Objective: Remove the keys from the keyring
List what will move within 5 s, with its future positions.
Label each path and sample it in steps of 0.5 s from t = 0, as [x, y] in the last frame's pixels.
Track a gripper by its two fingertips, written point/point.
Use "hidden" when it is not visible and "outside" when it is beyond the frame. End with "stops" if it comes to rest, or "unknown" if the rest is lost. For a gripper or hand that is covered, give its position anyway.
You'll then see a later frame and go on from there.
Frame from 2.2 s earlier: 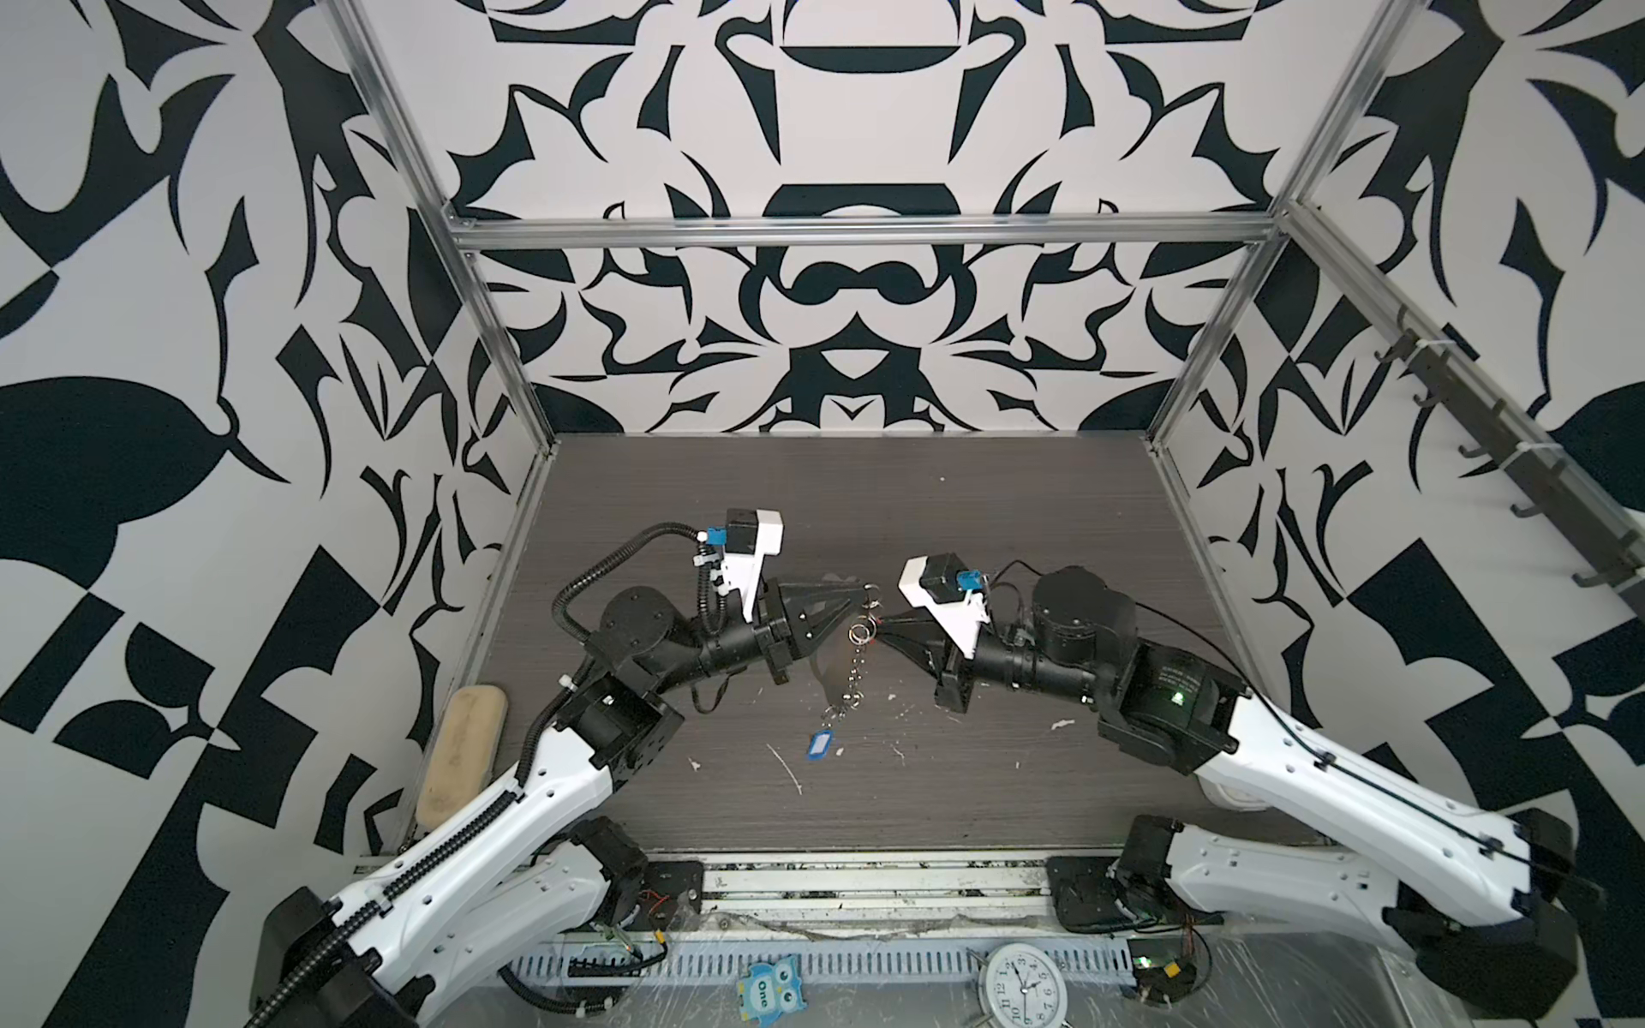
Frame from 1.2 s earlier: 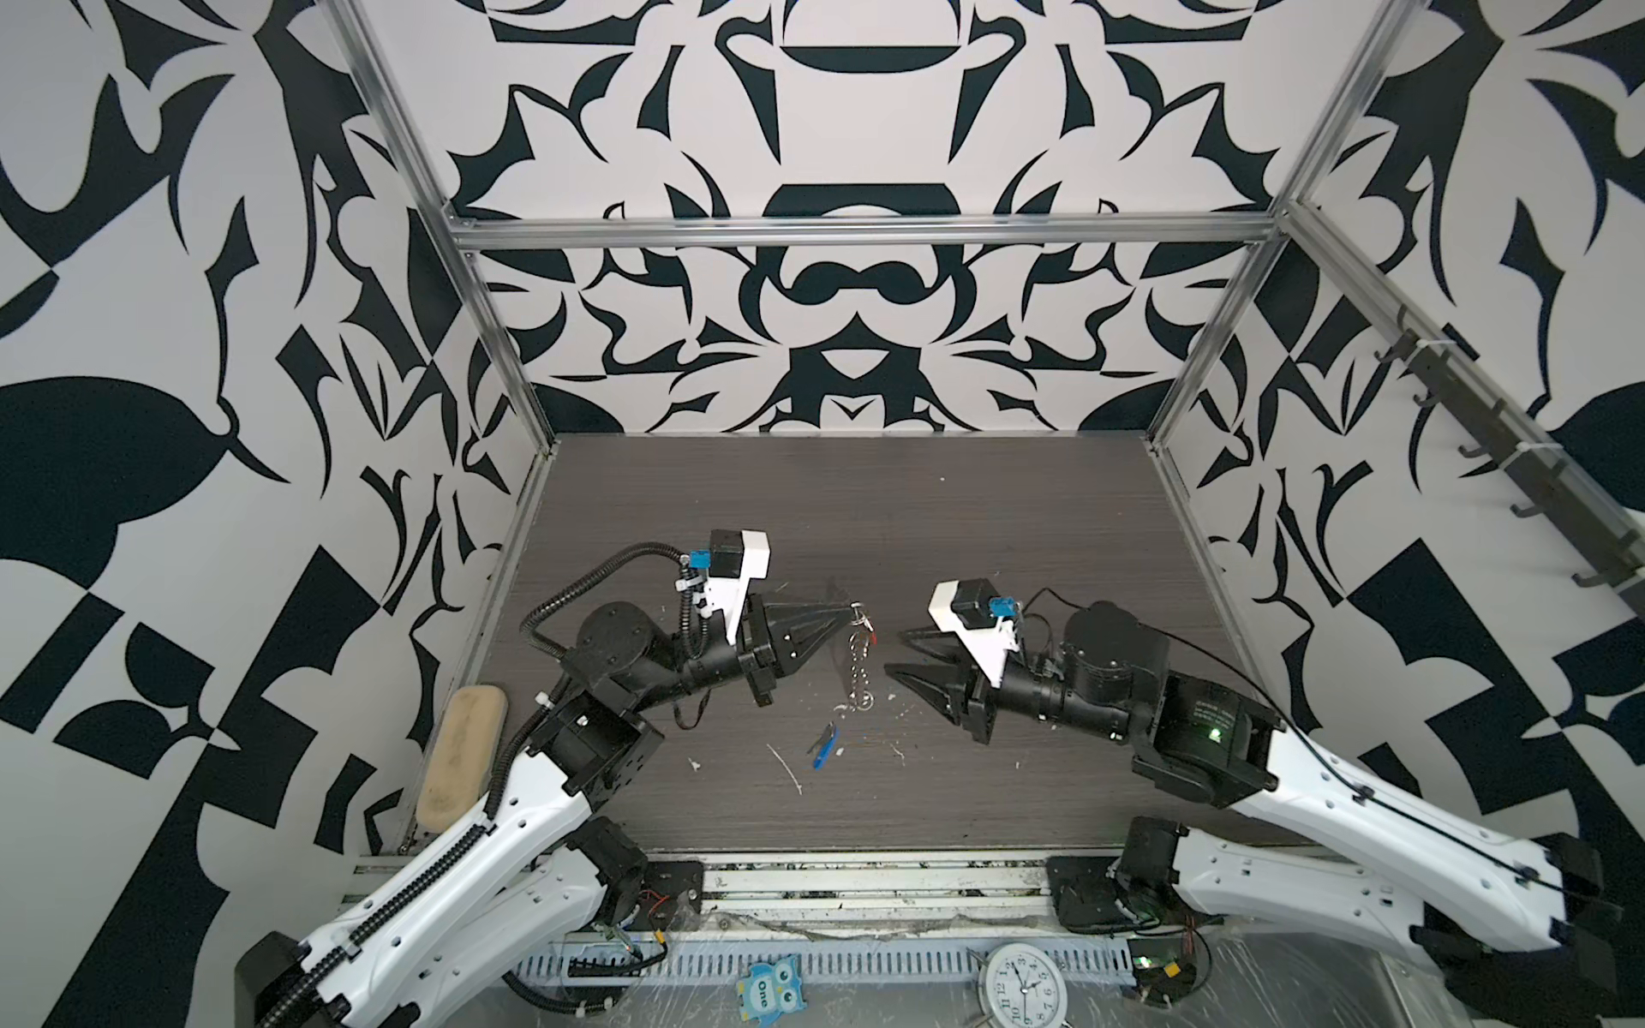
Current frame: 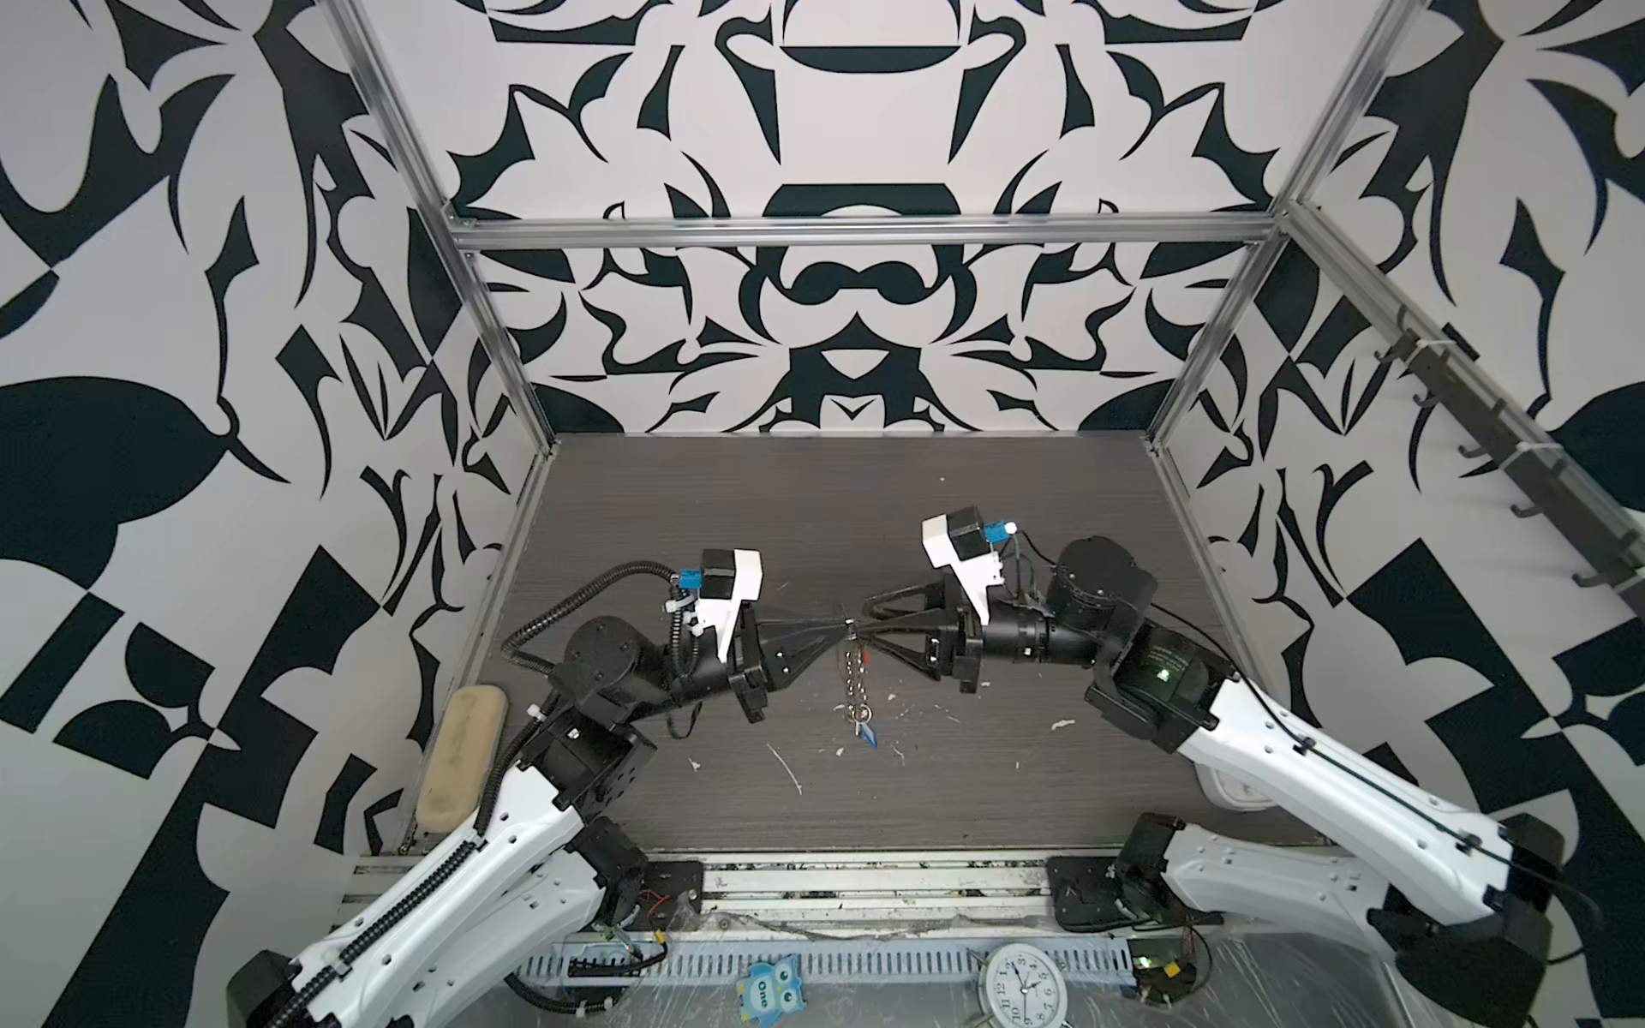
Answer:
red-headed key: [861, 658] [864, 653] [866, 653] [877, 651] [892, 665] [886, 664] [878, 663] [871, 652] [867, 633] stops
robot's right gripper: [859, 631]/[861, 606] [854, 631]/[854, 624] [866, 627]/[866, 626] [879, 625]/[879, 624] [884, 643]/[885, 642] [882, 640]/[882, 639] [877, 634]/[877, 634] [873, 632]/[875, 621] [892, 634]/[900, 600] [863, 644]/[874, 608] [861, 622]/[865, 614]

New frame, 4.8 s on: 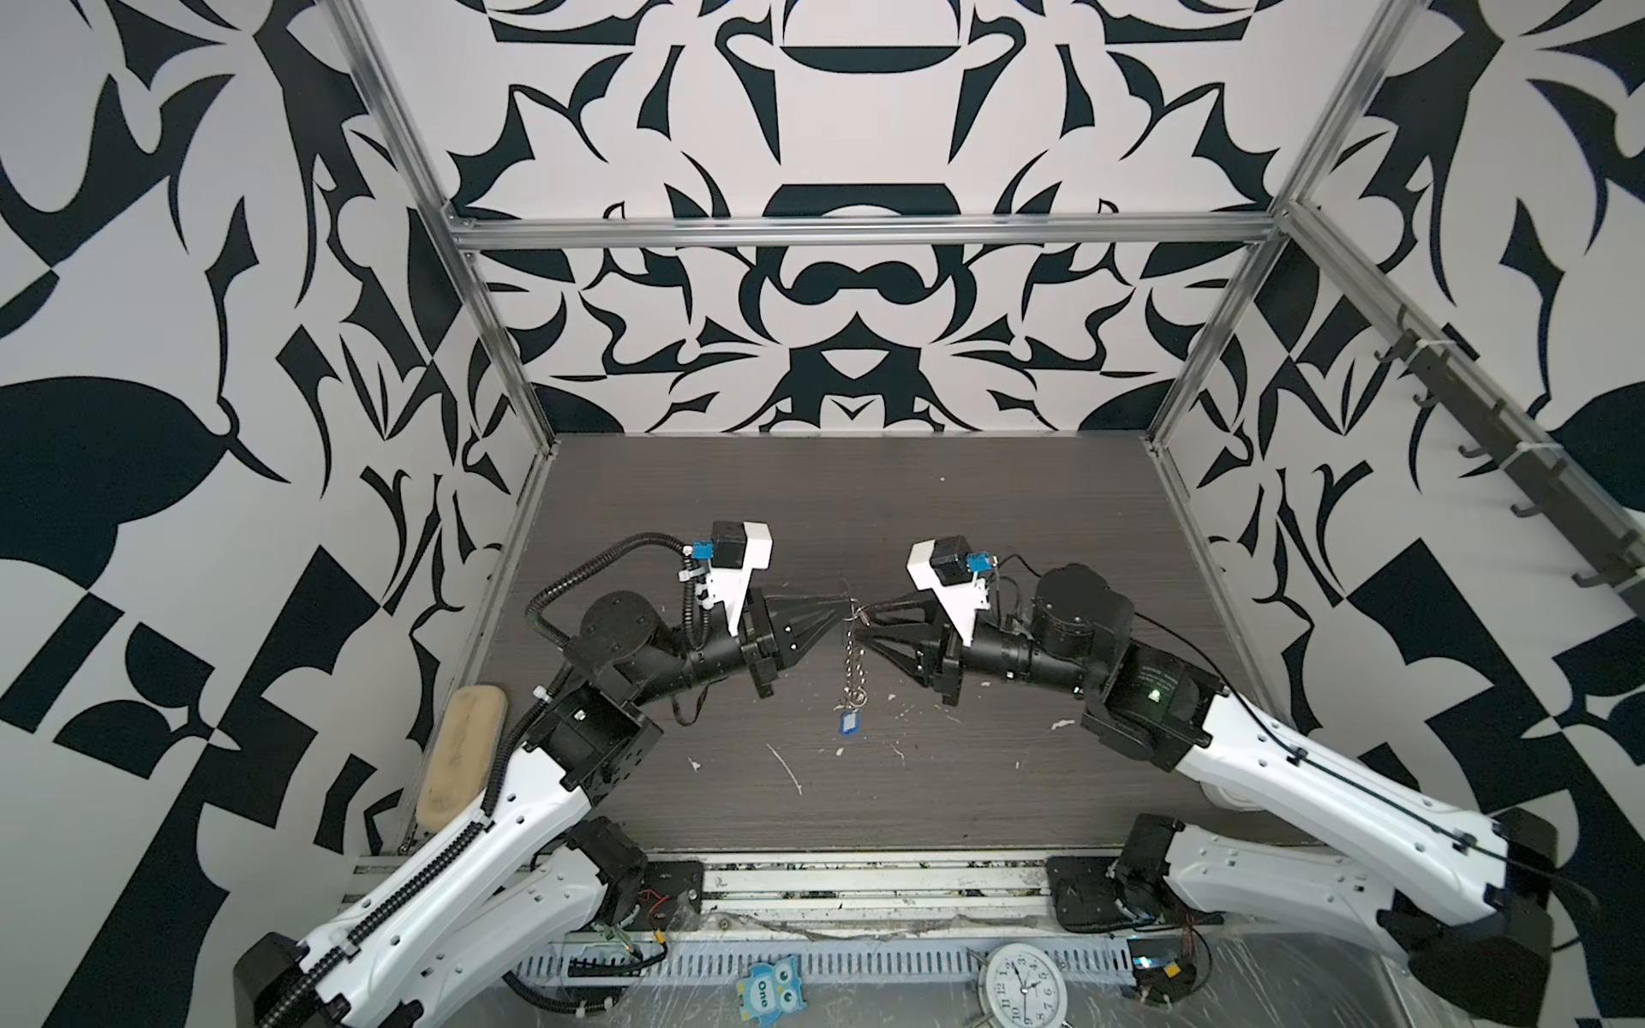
metal keyring plate with small rings: [853, 658] [844, 654] [828, 640] [825, 629] [810, 635] [799, 635] [794, 637] [802, 640] stops
blue-headed key: [848, 722] [846, 713] [816, 708] [820, 704] [807, 704] [794, 701] [792, 704] [808, 710] [806, 702] [814, 709] [826, 697]
red-headed key: [864, 622] [858, 624] hidden [864, 653] [903, 631] [931, 651] [952, 664] [956, 666] hidden hidden hidden
robot's left gripper: [850, 603]/[850, 604] [845, 598]/[845, 598] [836, 584]/[836, 585] [833, 580]/[833, 580] [799, 580]/[799, 580] stops
robot's right gripper: [858, 631]/[866, 611] [859, 625]/[860, 623] [839, 645]/[840, 643] [839, 653]/[840, 651] [919, 610]/[920, 609] [942, 642]/[943, 642] [943, 650]/[974, 652] [933, 620]/[960, 616] [863, 685]/[879, 660] [832, 700]/[846, 670] [819, 696]/[832, 667]

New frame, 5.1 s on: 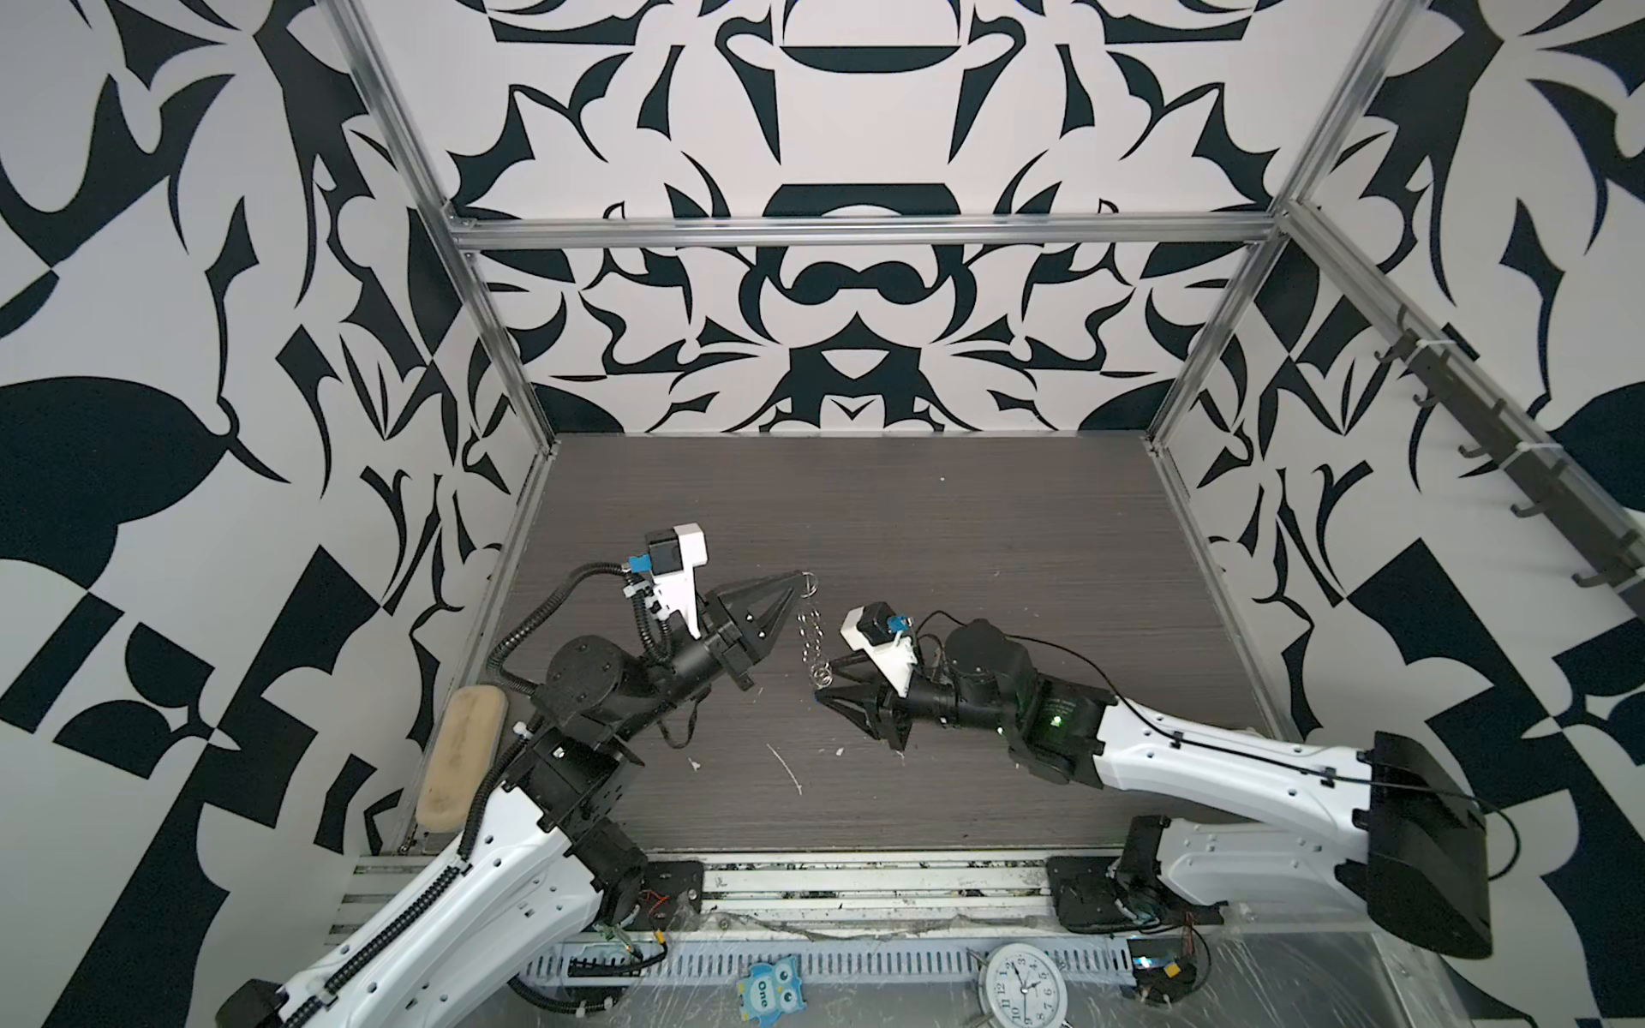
metal keyring plate with small rings: [810, 630] [807, 630] [805, 628] [804, 630] [802, 630] [802, 630] [800, 630] [793, 627] [801, 634] [819, 653] [838, 673]
blue-headed key: [828, 694] [822, 694] [814, 695] [813, 710] [817, 704] [813, 713] [810, 708] [807, 700] [836, 696] [855, 691] [874, 687]
robot's left gripper: [803, 577]/[803, 577] [803, 577]/[803, 577] [797, 577]/[797, 577] [797, 577]/[797, 577] [797, 577]/[797, 577] [797, 577]/[797, 577] [795, 577]/[795, 577] [783, 577]/[783, 577] [768, 586]/[768, 586] [743, 600]/[759, 607] [789, 603]/[808, 616]
robot's right gripper: [817, 695]/[829, 669] [818, 679]/[818, 677] [818, 680]/[820, 674] [811, 696]/[819, 677] [806, 696]/[814, 674] [798, 702]/[808, 678] [799, 693]/[803, 682] [811, 685]/[811, 684] [840, 679]/[841, 678] [871, 662]/[871, 661] [881, 675]/[882, 674]

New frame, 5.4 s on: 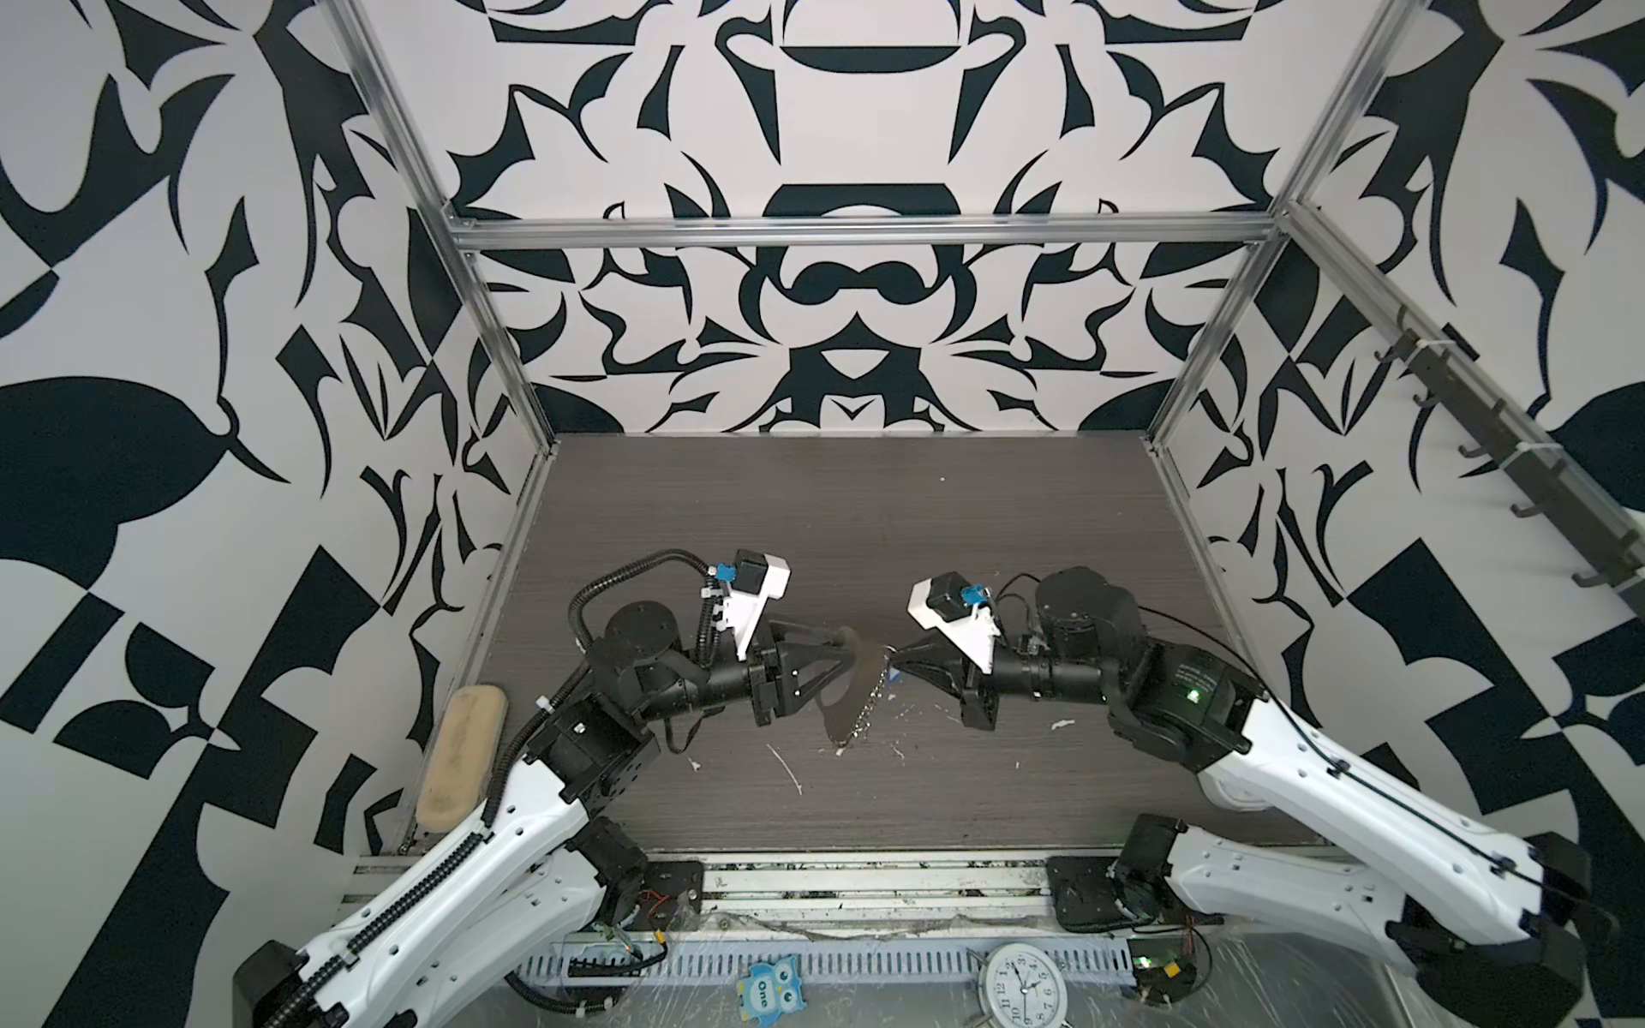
metal keyring plate with small rings: [853, 689] [840, 712] [840, 725] [843, 729] [845, 726] [842, 722] [851, 707] stops
robot's left gripper: [844, 639]/[854, 658] [861, 644]/[866, 657] [873, 663]/[877, 673] [874, 669]/[878, 682] [878, 676]/[881, 685] [880, 680]/[880, 680] [865, 666]/[865, 666] stops
robot's right gripper: [892, 662]/[892, 662] [879, 678]/[880, 677] [879, 683]/[879, 682] [883, 688]/[883, 687] [886, 695]/[886, 695] [886, 696]/[886, 695] [889, 686]/[891, 654] [898, 658]/[908, 627] [880, 662]/[886, 631] [868, 676]/[872, 648] [868, 669]/[870, 652]

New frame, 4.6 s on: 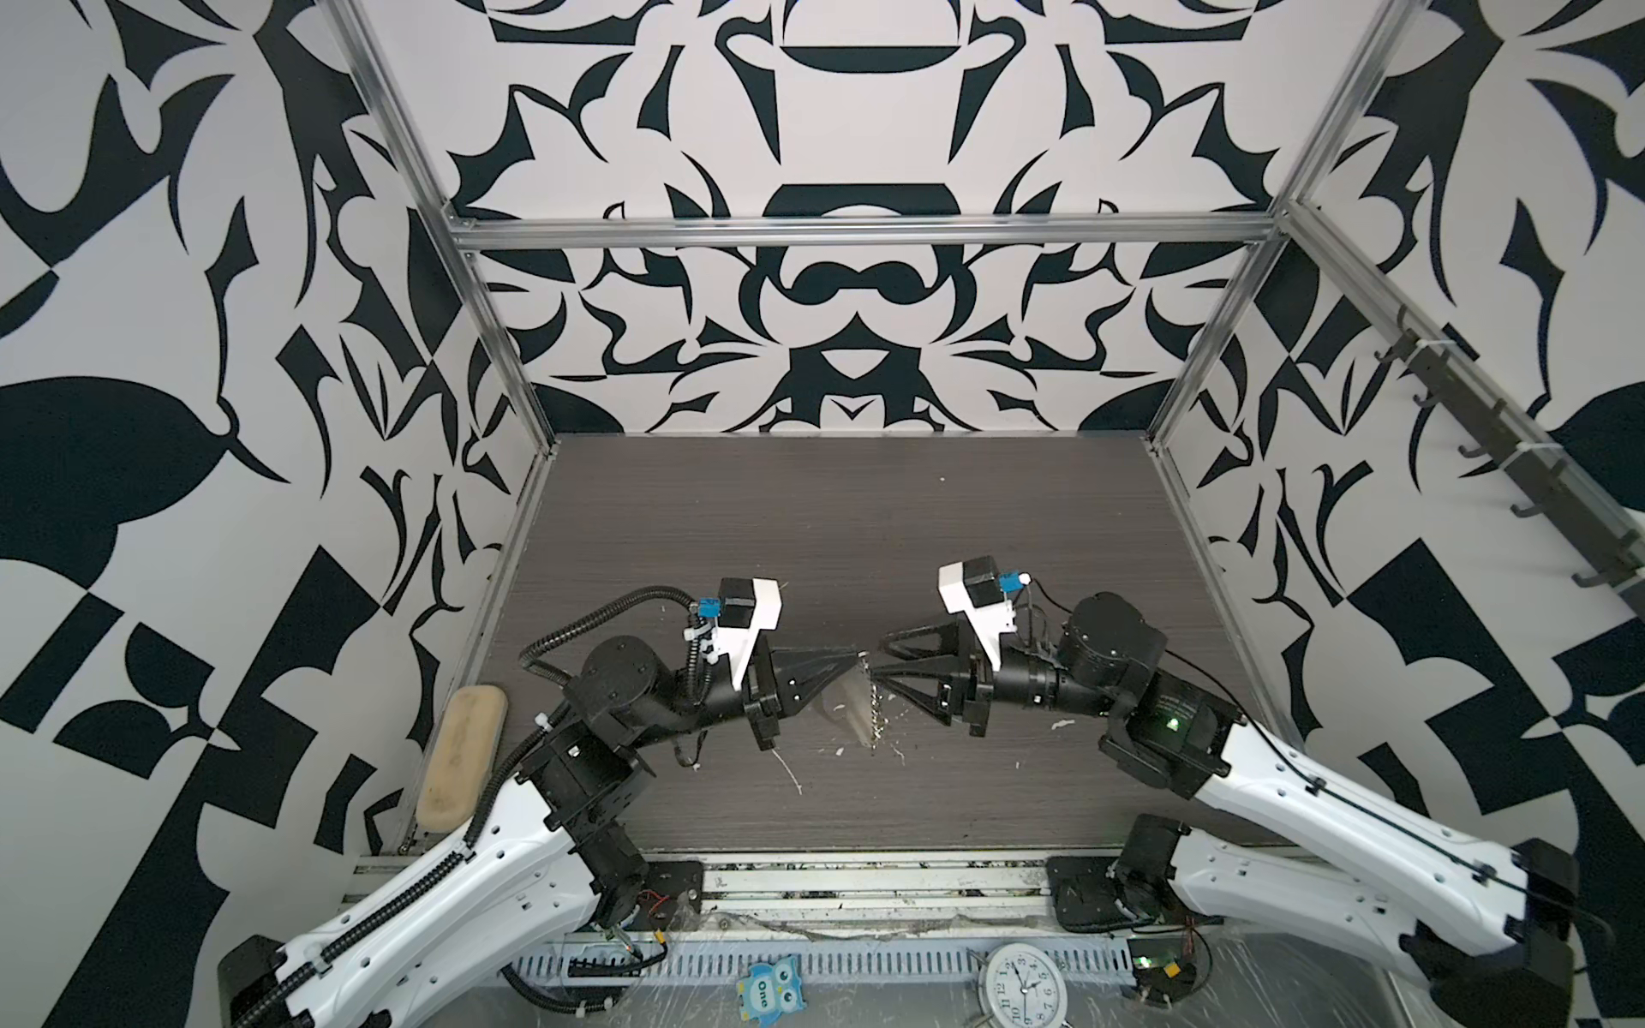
blue-headed key: [876, 696] [876, 696] [882, 684] [894, 678] [892, 689] [892, 699] [882, 694] [852, 677] stops
robot's right gripper: [873, 672]/[877, 643] [868, 667]/[869, 656] [874, 652]/[875, 651] [885, 653]/[885, 652] [884, 664]/[884, 663] [884, 672]/[884, 671] [884, 660]/[895, 636] [842, 702]/[857, 670] [846, 703]/[861, 669] [862, 706]/[877, 669] [875, 705]/[889, 663]

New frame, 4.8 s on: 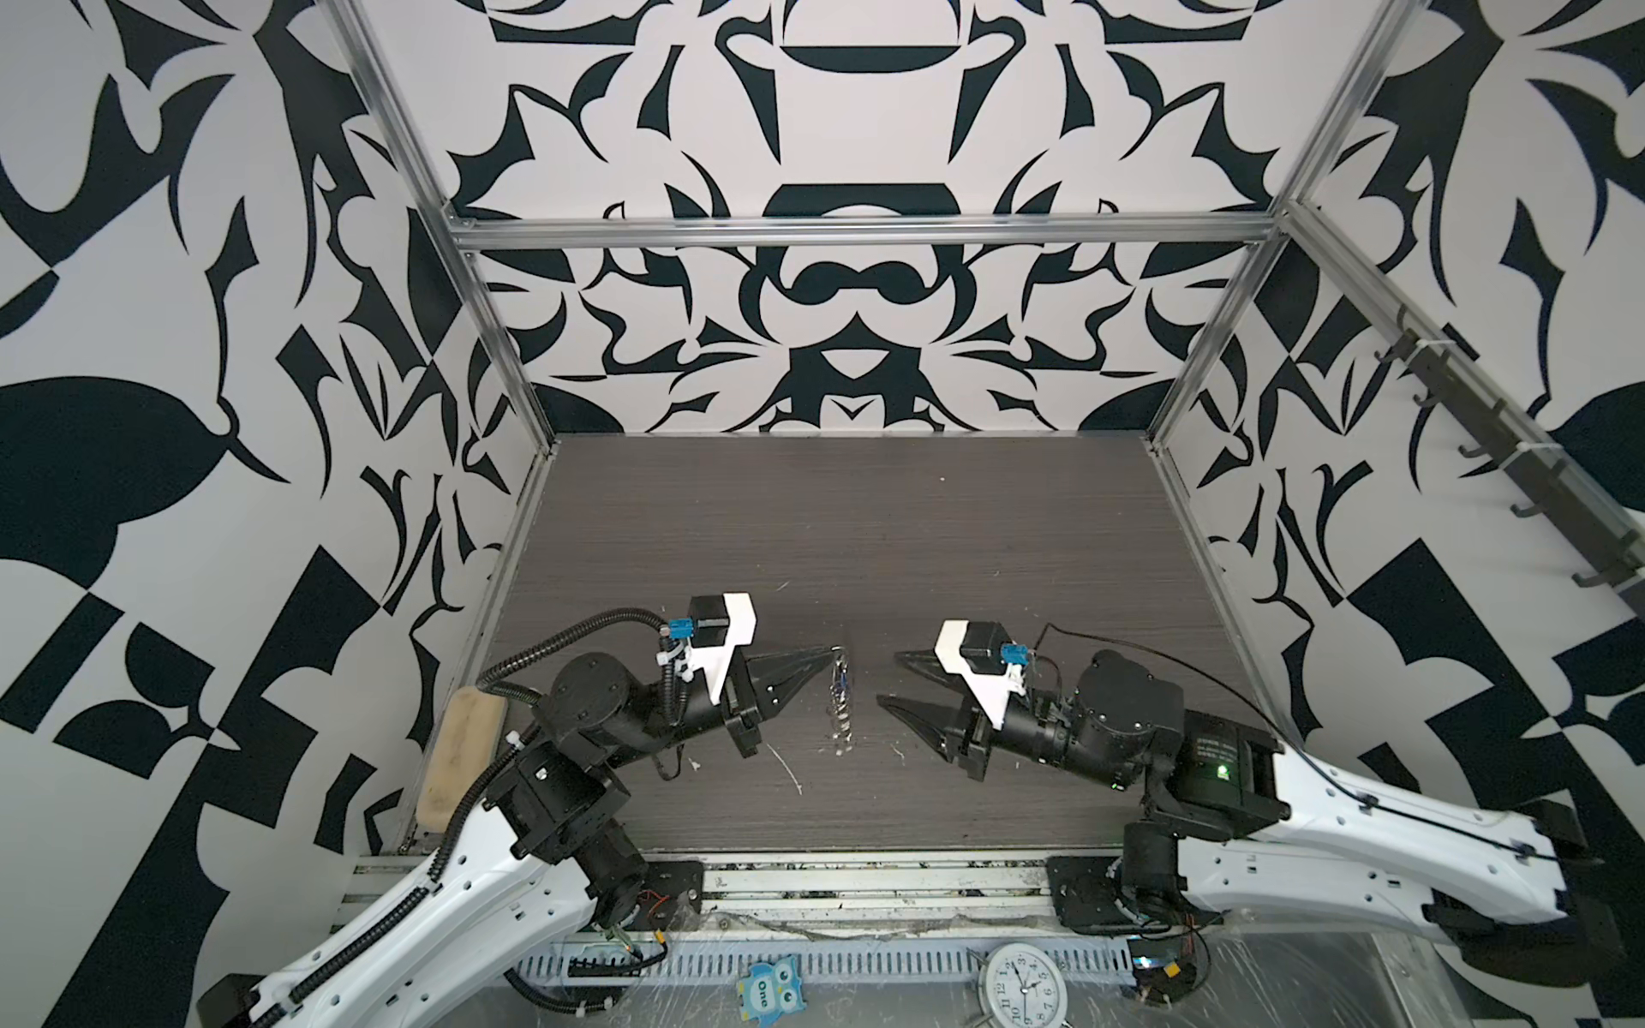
blue-headed key: [840, 681] [848, 692] [851, 698] [852, 697] [850, 695] [863, 684] [872, 690] [873, 701] [874, 703] [872, 699] [866, 674]
robot's left gripper: [832, 654]/[833, 654] [837, 666]/[837, 666] [839, 664]/[839, 664] [845, 662]/[845, 663] [844, 661]/[844, 661] [823, 642]/[835, 671] [845, 651]/[852, 670] [865, 667]/[869, 680] [867, 679]/[867, 680] [866, 672]/[867, 673] [854, 641]/[855, 641]
robot's right gripper: [879, 698]/[894, 659] [871, 682]/[882, 644] [859, 673]/[860, 646] [860, 669]/[859, 649] [850, 668]/[850, 666] [867, 658]/[867, 657] [873, 663]/[873, 662] [874, 668]/[874, 667] [872, 676]/[872, 675] [867, 678]/[874, 650] [886, 645]/[899, 614]

